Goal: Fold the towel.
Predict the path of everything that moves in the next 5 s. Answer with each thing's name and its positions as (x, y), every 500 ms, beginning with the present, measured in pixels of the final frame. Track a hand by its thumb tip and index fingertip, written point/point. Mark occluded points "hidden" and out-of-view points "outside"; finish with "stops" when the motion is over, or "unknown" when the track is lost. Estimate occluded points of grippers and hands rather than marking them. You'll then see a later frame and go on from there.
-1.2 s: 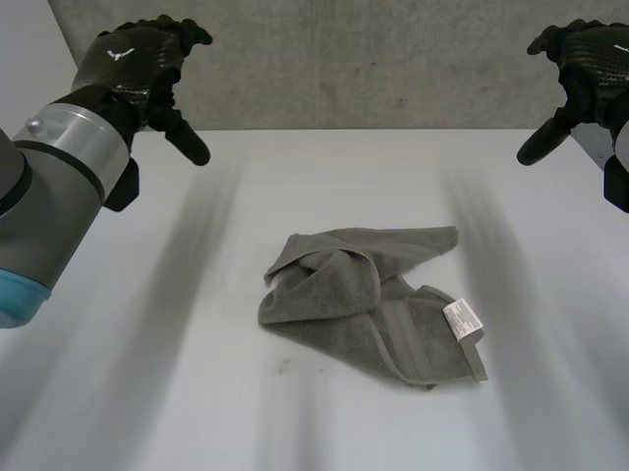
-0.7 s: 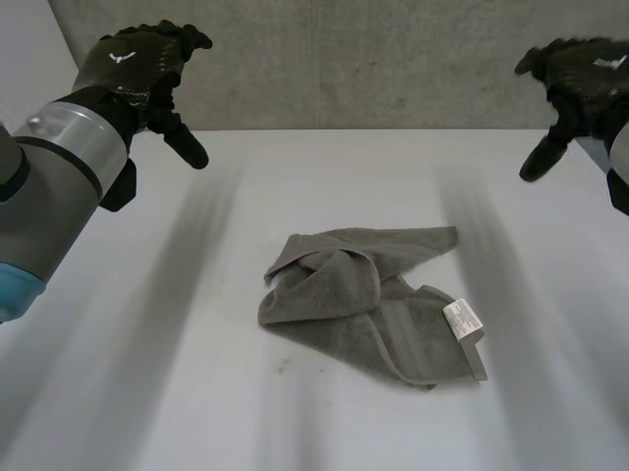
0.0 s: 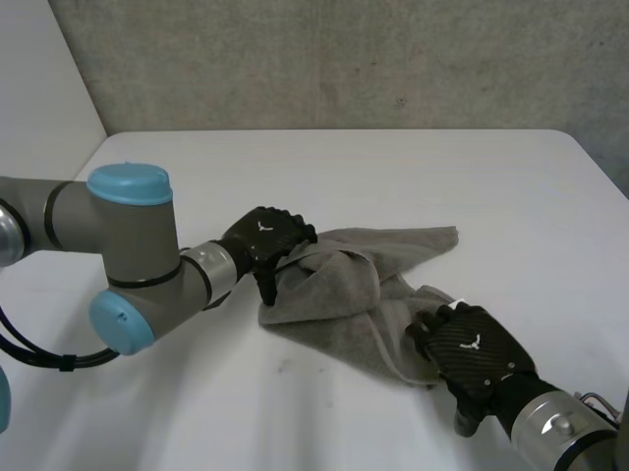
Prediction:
grey towel: (370, 299) (366, 298) (378, 187) (357, 158) (322, 227) (350, 260) (344, 253) (339, 243) (336, 247) stops
left black-gloved robot hand: (269, 302)/(313, 239) (279, 272)/(306, 240) outside outside (175, 267)/(190, 248) (147, 275)/(165, 254) (183, 226)/(199, 206) (188, 210)/(217, 157) (188, 223)/(218, 140) (188, 239)/(208, 145) (188, 240)/(208, 145)
right black-gloved robot hand: (462, 431)/(410, 332) (448, 379)/(413, 322) outside outside (486, 279)/(464, 260) (580, 267)/(558, 253) (526, 211)/(508, 195) (523, 202)/(500, 152) (522, 239)/(497, 188) (522, 282)/(502, 253) (558, 288)/(533, 243)

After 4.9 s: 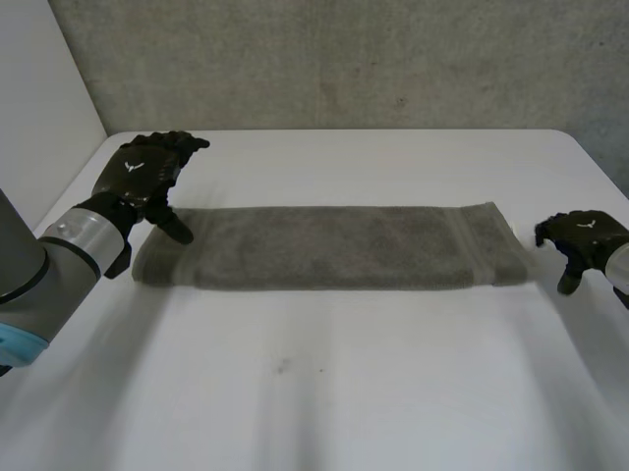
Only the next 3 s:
grey towel: (336, 247) (336, 247) (335, 252) (333, 257) (332, 260) (331, 260) (345, 262)
left black-gloved robot hand: (188, 239)/(207, 144) (190, 242)/(210, 147) (190, 229)/(208, 132) (190, 213)/(206, 113) (205, 215)/(220, 117) (243, 246)/(259, 156) (240, 242)/(257, 149)
right black-gloved robot hand: (564, 289)/(539, 242) (531, 284)/(512, 246) (433, 281)/(414, 249) (319, 279)/(299, 252) (303, 290)/(277, 253) (435, 320)/(398, 252) (446, 289)/(432, 257)

